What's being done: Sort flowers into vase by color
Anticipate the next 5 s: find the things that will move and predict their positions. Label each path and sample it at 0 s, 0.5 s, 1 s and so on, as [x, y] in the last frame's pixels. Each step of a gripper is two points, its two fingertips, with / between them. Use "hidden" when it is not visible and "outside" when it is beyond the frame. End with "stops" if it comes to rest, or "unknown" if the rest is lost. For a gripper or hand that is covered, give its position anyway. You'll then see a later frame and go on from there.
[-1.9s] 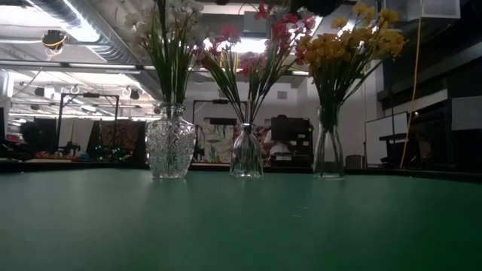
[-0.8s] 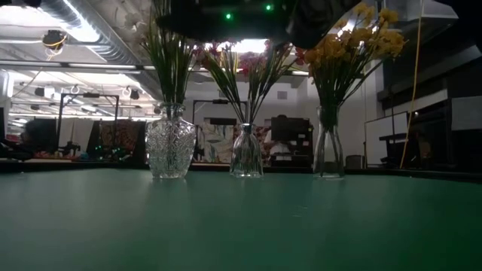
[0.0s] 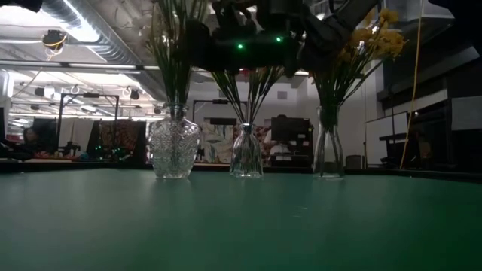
robot's right gripper: [175, 51]/[176, 51] [175, 71]/[175, 71] [173, 88]/[175, 89] [170, 94]/[178, 97] [168, 94]/[180, 98] [170, 96]/[184, 99] [175, 91]/[188, 93] [177, 86]/[189, 88] [210, 41]/[218, 47] outside outside

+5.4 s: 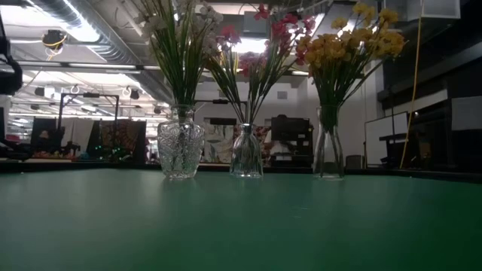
robot's left gripper: outside outside outside outside outside outside outside [46, 15]/[46, 15] [65, 21]/[65, 21] [76, 25]/[76, 25] [76, 25]/[76, 25]
robot's right gripper: outside outside outside outside outside/[397, 4] [403, 13]/[391, 33] [404, 41]/[391, 56] [420, 34]/[400, 50] [423, 33]/[401, 50] [479, 12]/[435, 35] [465, 15]/[427, 38]

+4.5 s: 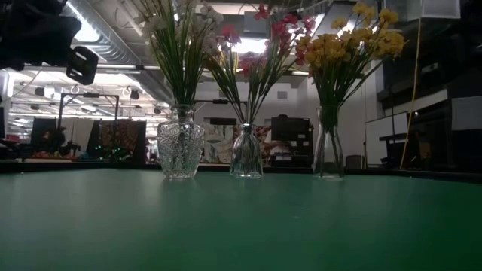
robot's right gripper: [479, 12]/[435, 35] [465, 15]/[427, 38] stops

